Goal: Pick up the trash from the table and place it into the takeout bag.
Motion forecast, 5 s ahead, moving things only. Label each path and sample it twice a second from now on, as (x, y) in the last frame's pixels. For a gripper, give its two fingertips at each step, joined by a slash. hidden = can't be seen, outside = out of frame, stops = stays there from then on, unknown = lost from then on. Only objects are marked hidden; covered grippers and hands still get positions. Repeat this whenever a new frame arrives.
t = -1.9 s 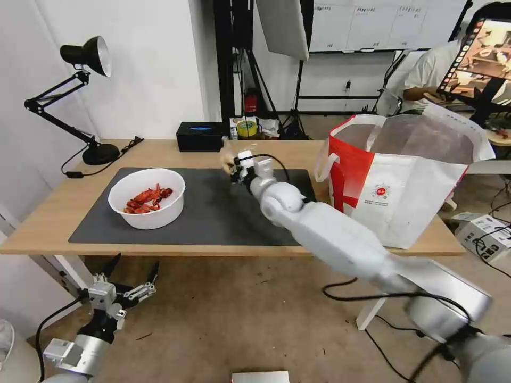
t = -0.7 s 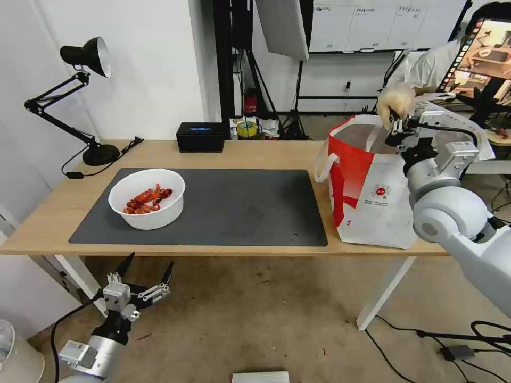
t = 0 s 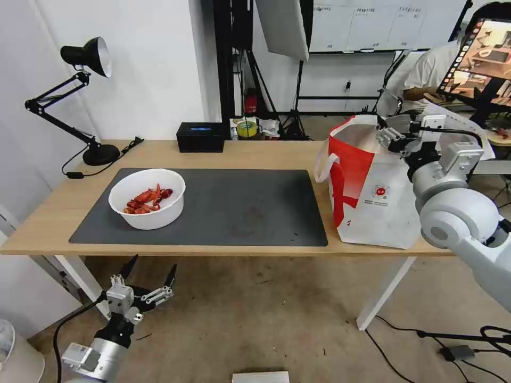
robot's left gripper: (138, 257)/(176, 265) (134, 256)/(173, 265) (126, 252)/(166, 260) (102, 254)/(145, 259) (103, 257)/(145, 262) (105, 259)/(146, 263) (107, 256)/(147, 261) (88, 224)/(131, 228) (77, 186)/(119, 191) (76, 173)/(114, 174) (82, 175)/(116, 175)
robot's right gripper: (412, 119)/(377, 120) (418, 124)/(374, 125) (370, 137)/(330, 143) (337, 199)/(301, 212) (341, 238)/(306, 248) (339, 251)/(305, 260) stops

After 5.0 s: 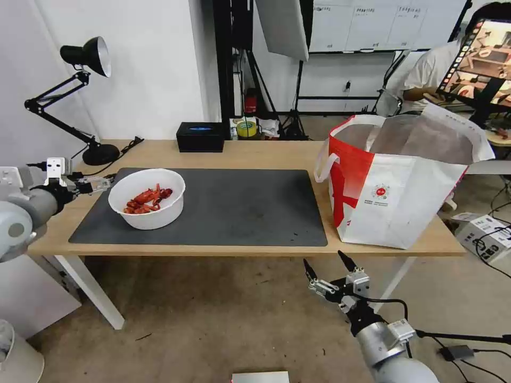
white bowl of crayfish shells: (147, 199) (147, 199) (147, 199) (147, 199) (147, 199) (148, 199) (150, 199) (151, 207) (172, 186) (216, 163) (277, 119)
robot's left gripper: (82, 175)/(116, 175) (83, 191)/(115, 187) (92, 195)/(122, 187) (100, 199)/(130, 192) (106, 200)/(135, 193) (109, 201)/(132, 195) (123, 202)/(130, 200) (128, 204)/(128, 204) (145, 177)/(146, 177) (189, 147)/(189, 147) (232, 103)/(232, 103)

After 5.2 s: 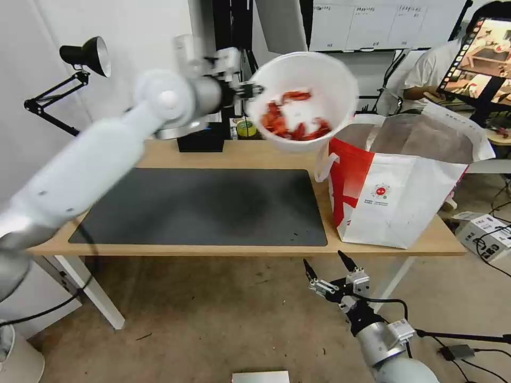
white bowl of crayfish shells: (302, 102) (352, 99) (390, 98) (389, 120) (387, 142) (371, 165) (365, 172) stops
robot's left gripper: (270, 88)/(270, 88) (325, 77)/(325, 77) (347, 87)/(347, 87) (354, 88)/(354, 88) (355, 121)/(356, 121) (348, 127)/(369, 132) (281, 87)/(318, 93) (168, 140)/(199, 149) (123, 185)/(157, 190) (90, 234)/(127, 236) (85, 245)/(122, 246)

